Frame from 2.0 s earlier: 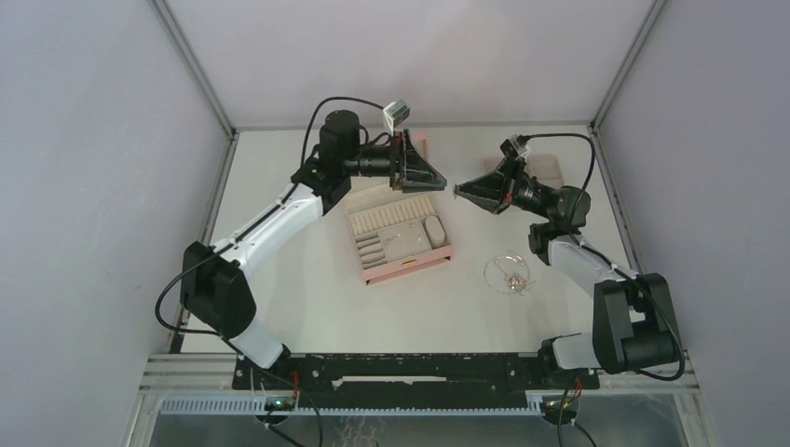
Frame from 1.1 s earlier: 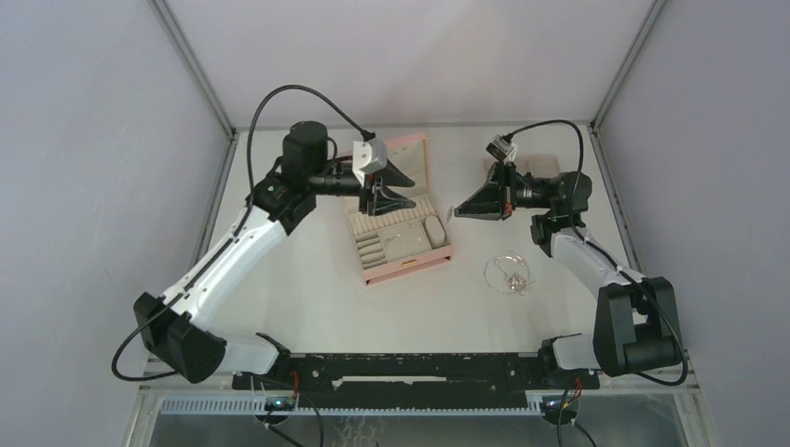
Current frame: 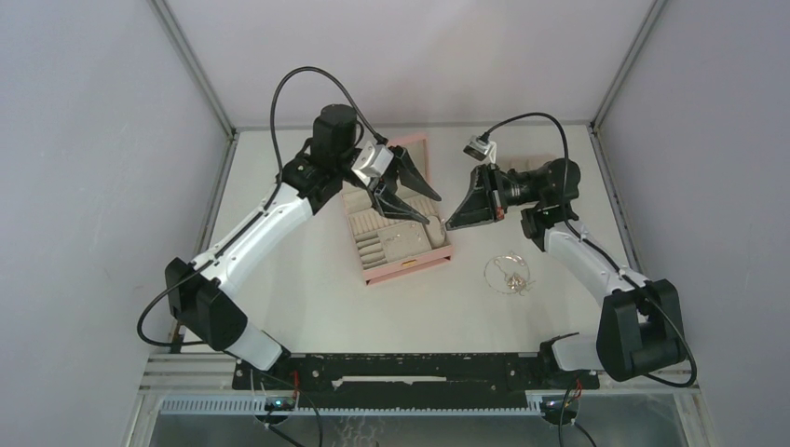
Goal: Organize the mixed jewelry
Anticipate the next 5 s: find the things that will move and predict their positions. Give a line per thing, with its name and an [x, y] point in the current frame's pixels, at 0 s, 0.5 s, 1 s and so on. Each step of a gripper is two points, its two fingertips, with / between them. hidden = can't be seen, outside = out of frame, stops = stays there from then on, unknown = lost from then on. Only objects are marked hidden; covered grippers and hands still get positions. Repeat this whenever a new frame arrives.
small silver earring: [443, 226] [440, 224] [436, 223] [434, 223] [433, 223] [433, 223] [433, 223] [433, 223] [433, 223] [430, 221] [413, 236]
robot's left gripper: [441, 201]/[430, 221] [438, 206]/[428, 223] [437, 214]/[427, 229] [435, 217]/[428, 226] [433, 220]/[430, 224] [433, 220]/[430, 224] [433, 219]/[430, 224] [432, 221]/[431, 223] [431, 222]/[431, 222] [432, 214]/[432, 214] [415, 224]/[415, 224]
robot's right gripper: [446, 225]/[446, 225] [441, 223]/[441, 223] [436, 223]/[436, 223] [435, 224]/[435, 224] [434, 224]/[434, 224] [434, 224]/[434, 224] [434, 222]/[434, 222] [434, 222]/[434, 222] [434, 222]/[434, 222] [452, 216]/[447, 219] [460, 200]/[467, 207]

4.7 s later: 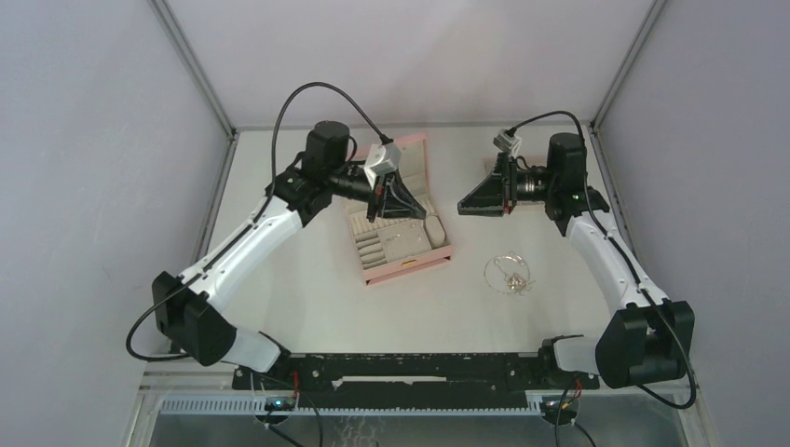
small silver earring: [426, 220] [401, 250] [398, 246] stops
robot's left gripper: [426, 215]/[426, 215] [403, 247]/[403, 247] [398, 243]/[398, 243] [400, 238]/[400, 238] [405, 239]/[405, 239] stops
robot's right gripper: [458, 204]/[459, 209] [463, 200]/[473, 208] [465, 205]/[476, 213] [466, 209]/[477, 217] stops

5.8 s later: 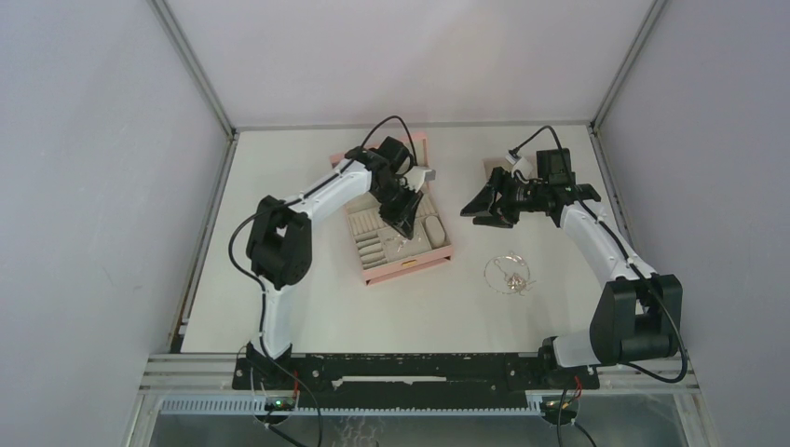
robot's left gripper: [408, 236]/[411, 237] [405, 226]/[410, 228] [412, 245]/[416, 248] [416, 246]/[420, 249] [412, 248]/[416, 250] [404, 241]/[408, 243] [401, 239]/[405, 241] [395, 246]/[399, 248] [404, 229]/[408, 231] [408, 230]/[410, 230] [408, 233]/[409, 234]

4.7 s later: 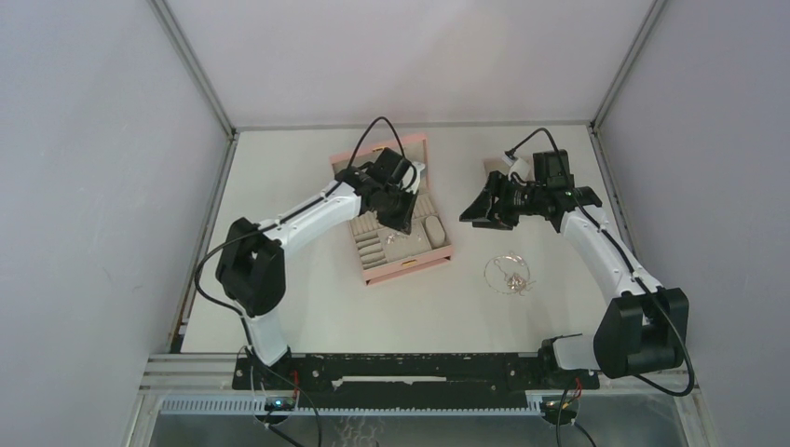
thin chain necklace: [515, 282] [515, 282] [515, 282] [515, 282] [515, 281] [512, 280] [511, 280] [508, 276] [506, 275] [508, 275] [506, 268]
robot's left gripper: [408, 231]/[409, 231] [411, 234]/[412, 235] [415, 201]/[421, 204] [412, 200]/[417, 203] [410, 201]/[416, 203] [409, 201]/[414, 203] stops
robot's right gripper: [461, 218]/[472, 223] [480, 222]/[492, 227] [502, 268]/[516, 274] [508, 274]/[519, 279] [512, 271]/[512, 271] [512, 263]/[518, 266] [509, 275]/[519, 279] [511, 274]/[511, 274] [506, 269]/[514, 272] [500, 270]/[508, 272] [503, 268]/[503, 268]

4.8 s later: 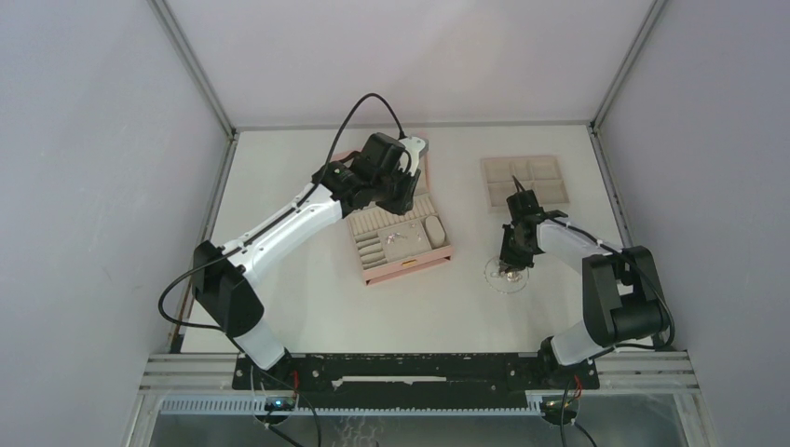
thin chain necklace: [509, 273] [500, 258] [506, 237] [518, 200] [520, 168] [513, 173] [506, 187] [501, 198] stops
robot's left gripper: [405, 203]/[411, 206] [403, 203]/[409, 206] [403, 203]/[409, 206] [394, 207]/[401, 210] [395, 207]/[401, 211] [394, 208]/[401, 211] [394, 206]/[400, 210] [389, 175]/[399, 179] [339, 150]/[358, 153] [341, 162]/[359, 165] [344, 164]/[362, 168]
robot's right gripper: [503, 269]/[504, 270] [506, 251]/[506, 251] [516, 221]/[516, 221] [535, 168]/[535, 168] [530, 147]/[530, 147] [521, 156]/[521, 156] [511, 175]/[511, 175] [512, 170]/[528, 178] [491, 261]/[507, 265] [520, 265]/[535, 273] [522, 257]/[531, 259]

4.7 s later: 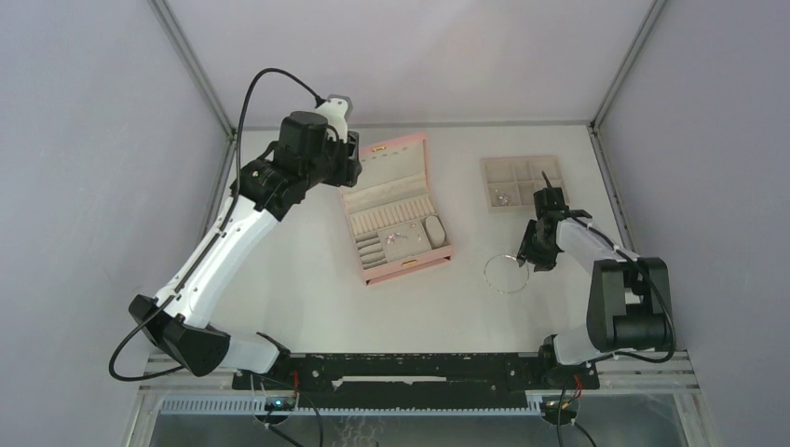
silver hoop bangle: [506, 273] [512, 271] [518, 269] [518, 268] [517, 268] [518, 275] [520, 287] stops
robot's left gripper: [342, 163]/[360, 167] [345, 164]/[363, 168] [348, 166]/[366, 170] [350, 166]/[368, 170] [350, 170]/[368, 174] [350, 170]/[368, 174] [350, 174]/[368, 178] [350, 176]/[368, 180] [348, 177]/[367, 181] stops
robot's right gripper: [522, 264]/[534, 268] [520, 256]/[531, 258] [516, 249]/[530, 253] [521, 240]/[532, 245] [519, 247]/[522, 248] [533, 247]/[535, 248] [529, 267]/[537, 275] [518, 254]/[528, 257] [516, 255]/[528, 254] [509, 273]/[519, 271] [506, 276]/[513, 274]

